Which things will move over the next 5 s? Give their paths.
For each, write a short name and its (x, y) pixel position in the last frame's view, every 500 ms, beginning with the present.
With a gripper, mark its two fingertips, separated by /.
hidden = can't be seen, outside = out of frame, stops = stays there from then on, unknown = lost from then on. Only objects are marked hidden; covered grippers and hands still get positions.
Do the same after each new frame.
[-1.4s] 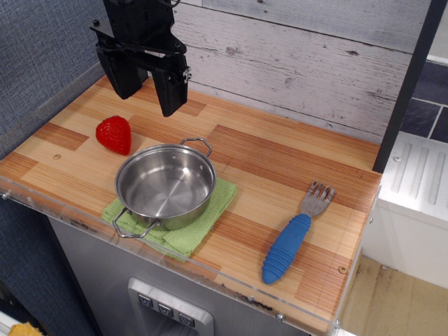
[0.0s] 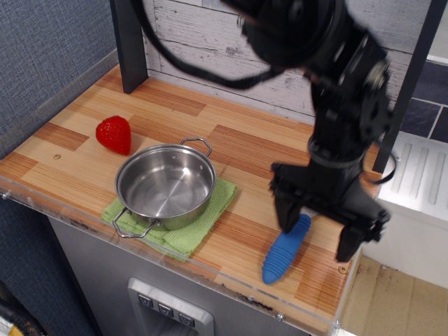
blue-handled fork: (297, 232) (306, 238) (315, 244) (271, 183) (204, 139) (103, 123) (52, 101) (51, 112) (68, 120) (74, 139) (71, 140)
red toy strawberry: (114, 134) (114, 134) (114, 134) (114, 134) (114, 134) (114, 134) (114, 134) (114, 134) (114, 134) (117, 135) (131, 136)
black robot gripper: (286, 230)/(344, 260) (288, 234)/(337, 261) (290, 239)/(330, 261) (258, 181)/(287, 196) (196, 140)/(218, 151) (95, 123)/(114, 133) (48, 101)/(66, 110) (42, 112)/(61, 122) (58, 117)/(77, 126) (64, 122)/(89, 132) (82, 97)/(120, 114)

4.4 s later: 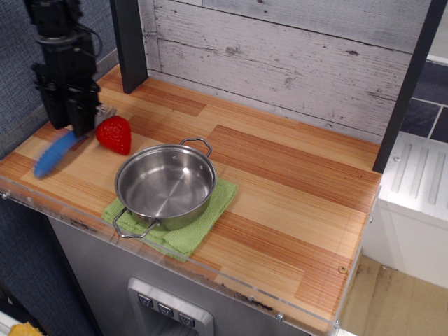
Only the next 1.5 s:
red toy strawberry: (114, 134) (128, 136) stops
black robot gripper: (60, 127)/(83, 136) (78, 102)/(114, 118) (134, 104)/(173, 122) (163, 122)/(206, 139)

